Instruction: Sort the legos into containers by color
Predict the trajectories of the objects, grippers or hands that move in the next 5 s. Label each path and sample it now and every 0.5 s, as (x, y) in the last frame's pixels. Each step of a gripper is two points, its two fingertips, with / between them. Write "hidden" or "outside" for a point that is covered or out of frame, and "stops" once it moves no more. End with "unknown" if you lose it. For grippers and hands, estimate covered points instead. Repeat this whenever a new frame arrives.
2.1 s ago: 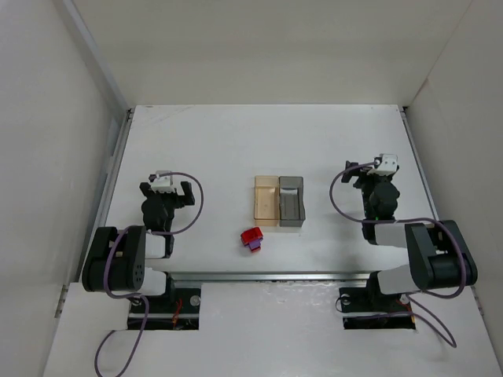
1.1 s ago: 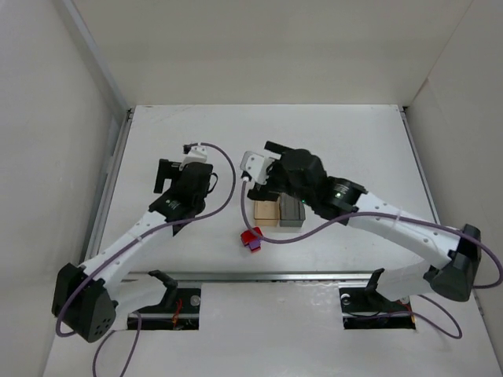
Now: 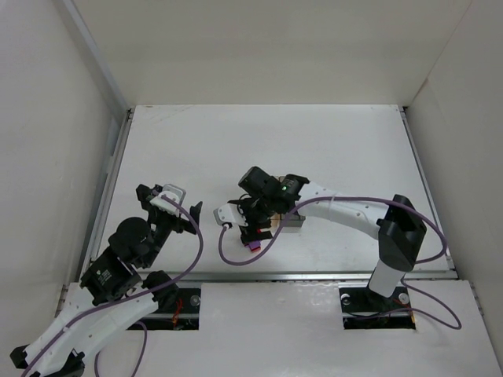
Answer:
red lego brick: (251, 236) hidden hidden (237, 221) (250, 180) (249, 175) (247, 167) (245, 165) (253, 166) (266, 167) (267, 176)
purple lego brick: (253, 242) hidden hidden (240, 228) (249, 190) (245, 184) (240, 172) (237, 169) (245, 170) (259, 172) (259, 180)
purple lego brick: (255, 245) (253, 244) (248, 241) (241, 233) (242, 186) (239, 181) (235, 171) (233, 168) (229, 173) (225, 192) (229, 210)
red lego brick: (255, 248) (254, 248) (249, 244) (241, 236) (239, 191) (236, 186) (232, 178) hidden hidden hidden hidden
robot's left gripper: (168, 186)/(202, 201) (167, 186)/(201, 201) (167, 187)/(201, 201) (173, 188)/(204, 205) (210, 184)/(232, 213) (226, 166)/(247, 195) (228, 162)/(249, 189) (230, 161)/(244, 176) (226, 170)/(239, 184) (222, 179)/(235, 193) (224, 215)/(234, 230)
robot's right gripper: (251, 241)/(243, 219) (249, 238)/(246, 227) (250, 243)/(245, 228) (239, 231)/(237, 222) (246, 185)/(247, 175) (248, 178)/(251, 171) (242, 168)/(246, 163) (240, 165)/(244, 160) (248, 167)/(252, 163) (260, 164)/(265, 162) (261, 174)/(267, 172)

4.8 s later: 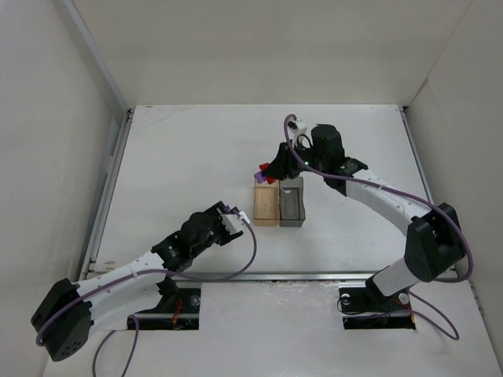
red lego brick: (268, 173) (264, 180) (255, 186) (255, 186) (280, 166) (277, 173) (264, 181) (262, 183) (273, 177) (297, 178) (294, 195)
purple lego brick: (260, 177) (257, 185) hidden hidden (272, 170) (269, 177) (256, 185) hidden hidden hidden hidden
purple lego brick: (229, 210) hidden (225, 229) stops
robot's left gripper: (224, 207)/(234, 222) (227, 202)/(242, 228) (247, 181)/(257, 197) (247, 182)/(255, 195) (249, 193)/(250, 195) (245, 186)/(256, 202) (254, 186)/(261, 199) (252, 179)/(261, 194) (255, 183)/(260, 192) (249, 195)/(254, 203) (254, 195)/(259, 203)
robot's right gripper: (262, 172)/(267, 169) (260, 179)/(266, 177) (249, 187)/(254, 183) (250, 187)/(255, 184) (272, 167)/(277, 166) (274, 170)/(280, 168) (258, 182)/(264, 179) (256, 185)/(262, 183) (258, 183)/(263, 180) (299, 163)/(305, 163) (290, 186)/(300, 186)

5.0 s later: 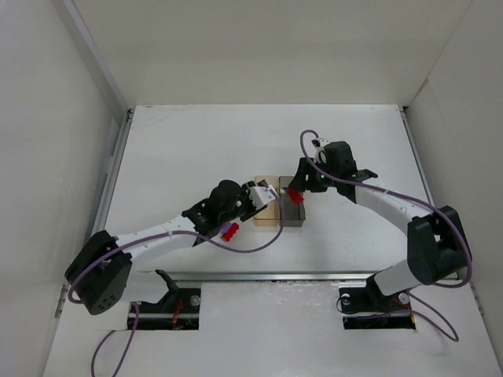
red lego brick: (294, 196) (287, 203) stops
robot's left gripper: (255, 194)/(260, 202) (262, 181)/(273, 204) (237, 180)/(243, 192) (240, 219)/(232, 235) (232, 214)/(220, 229) (231, 217)/(218, 228) (226, 217)/(215, 227) (225, 223)/(221, 226) (232, 219)/(222, 229) (239, 221)/(228, 232) (242, 226)/(235, 234)
robot's right gripper: (289, 186)/(301, 186) (286, 181)/(305, 180) (278, 179)/(297, 172) (270, 187)/(287, 176) (271, 190)/(287, 177) (269, 193)/(285, 180) (269, 195)/(284, 181) (269, 195)/(284, 182) (269, 195)/(284, 182) (270, 197)/(285, 184) (271, 200)/(286, 187)

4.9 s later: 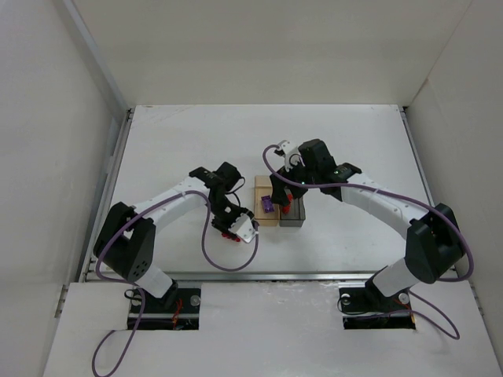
red lego brick: (231, 236) (231, 235) (233, 228) (245, 191) (252, 178) (253, 178) (268, 198) (290, 192) (299, 191) (294, 205) (293, 208)
robot's left gripper: (241, 226)/(234, 234) (239, 227)/(235, 233) (237, 229)/(235, 233) (241, 172)/(242, 176) (249, 168)/(251, 173) (251, 170)/(254, 175) (237, 148)/(241, 151) (267, 181)/(270, 186) (264, 176)/(277, 201) (213, 159)/(241, 166) (181, 171)/(210, 167)
robot's right gripper: (271, 200)/(286, 187) (272, 200)/(286, 187) (272, 200)/(287, 187) (266, 184)/(280, 168) (256, 183)/(266, 168) (253, 180)/(256, 176) (264, 198)/(269, 194) (295, 186)/(302, 183) (292, 191)/(303, 187) (292, 175)/(314, 170) (359, 141)/(385, 150)

